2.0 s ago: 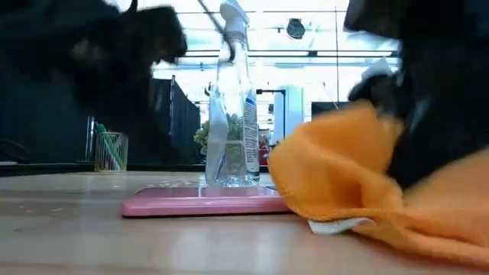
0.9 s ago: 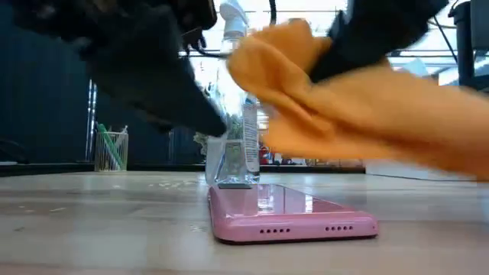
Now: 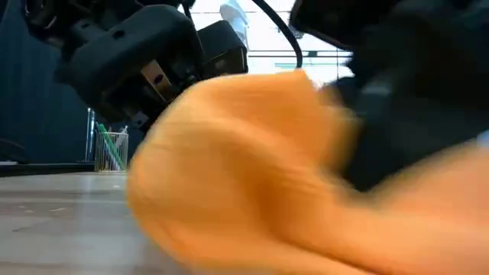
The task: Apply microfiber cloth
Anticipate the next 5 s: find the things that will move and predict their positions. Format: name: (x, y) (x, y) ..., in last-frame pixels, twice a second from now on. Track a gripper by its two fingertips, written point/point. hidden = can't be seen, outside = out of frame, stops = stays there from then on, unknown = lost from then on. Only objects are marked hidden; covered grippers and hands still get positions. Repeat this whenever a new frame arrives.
pink smartphone: hidden (280, 209) hidden (282, 209) (282, 209) (282, 209) (297, 209) (326, 186) (349, 137) (361, 147) (370, 167)
orange microfiber cloth: (313, 195) (344, 145) (325, 195) (443, 137) (472, 156) (475, 171) stops
left gripper: (244, 186)/(248, 183) (244, 186)/(248, 183) (244, 186)/(248, 183) (262, 174)/(266, 169) (218, 174)/(225, 169) (191, 194)/(200, 187) (211, 207)/(220, 200) (237, 208)/(247, 202) (216, 178)/(225, 172) (204, 166)/(212, 160) (221, 162)/(229, 156)
right gripper: (345, 192)/(336, 182) (296, 111)/(292, 99) (280, 179)/(277, 168) (436, 116)/(429, 108) outside (313, 128)/(346, 182) (297, 144)/(332, 193) (278, 149)/(322, 183) (322, 122)/(342, 126) (350, 150)/(355, 140) (386, 161)/(389, 151)

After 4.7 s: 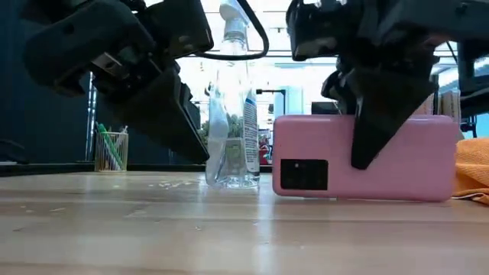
pink smartphone: (365, 158) (373, 173) (381, 188) (392, 197) (399, 197) (399, 197) (399, 197) (399, 197) (399, 197) (396, 200) (396, 201)
orange microfiber cloth: (475, 171) (476, 171) (477, 171) (479, 170) (483, 148) (430, 154) (397, 169) (402, 172) (408, 174) (436, 166) (458, 168)
left gripper: (200, 163)/(209, 157) (235, 160)/(242, 154) (271, 157)/(276, 151) (304, 173)/(309, 167) (316, 191)/(322, 184) (315, 191)/(322, 184) (314, 191)/(321, 184) (314, 191)/(320, 185) (313, 192)/(320, 186) stops
right gripper: (358, 167)/(359, 153) (406, 157)/(409, 150) (454, 147)/(458, 147) (483, 141)/(487, 145) outside (345, 136)/(344, 127) (344, 143)/(342, 134) (342, 154)/(339, 146) (340, 166)/(337, 158) (442, 173)/(435, 165) outside

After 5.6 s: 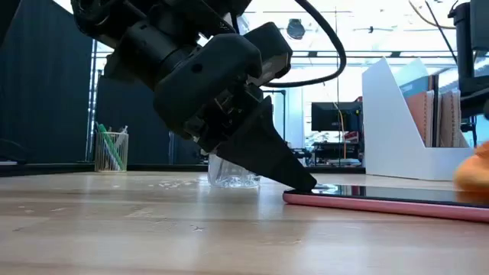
pink smartphone: (396, 201) (396, 201) (396, 201) (402, 203) (412, 208) (420, 210) (428, 210) (438, 210) (452, 211) (454, 211) (442, 209)
orange microfiber cloth: (481, 174) (407, 118) (354, 133) (368, 153) (394, 153) (412, 68) (413, 61) (418, 132) (455, 152) (454, 137) (438, 116)
left gripper: (309, 190)/(316, 183) (310, 190)/(317, 183) (310, 191)/(317, 184) (307, 194)/(313, 187) (300, 200)/(307, 193) (314, 169)/(320, 161) (342, 169)/(348, 161) (362, 197)/(369, 188) (346, 199)/(354, 191) (345, 187)/(352, 179) (362, 167)/(370, 158)
right gripper: outside (356, 70)/(358, 61) (358, 120)/(358, 110) (374, 150)/(373, 140) (399, 147)/(396, 136) outside outside (416, 99)/(413, 88) outside outside outside

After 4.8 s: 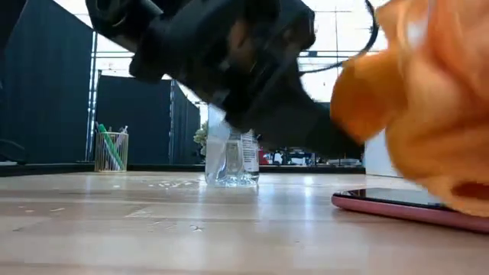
pink smartphone: (442, 209) (442, 209) (443, 208) (448, 208) (449, 208) (449, 208) (442, 208) (431, 209) (439, 207) (456, 205) (454, 204)
orange microfiber cloth: (436, 107) (442, 130) (454, 153) (474, 164) hidden (443, 115) hidden hidden hidden (478, 166) (480, 150)
left gripper: (356, 159)/(363, 150) (372, 179)/(379, 170) (384, 195)/(392, 185) (381, 194)/(388, 185) (380, 193)/(387, 184) (380, 193)/(387, 184) (371, 192)/(379, 183) (349, 164)/(355, 155) (345, 149)/(350, 141) (359, 179)/(366, 171) (308, 83)/(307, 77)

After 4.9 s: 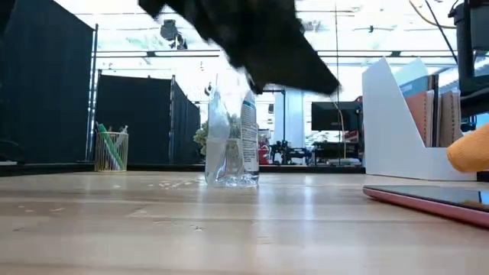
left gripper: (331, 95)/(338, 85) (219, 35)/(183, 44) (168, 52)/(131, 66) (146, 51)/(111, 73) (123, 51)/(95, 85) (109, 58)/(87, 93) (113, 56)/(91, 92) stops
right gripper: outside (385, 55)/(409, 46) (373, 44)/(399, 75) (379, 55)/(406, 90) (386, 53)/(408, 92) (392, 55)/(409, 93) (394, 58)/(409, 93) (395, 61)/(410, 101) stops

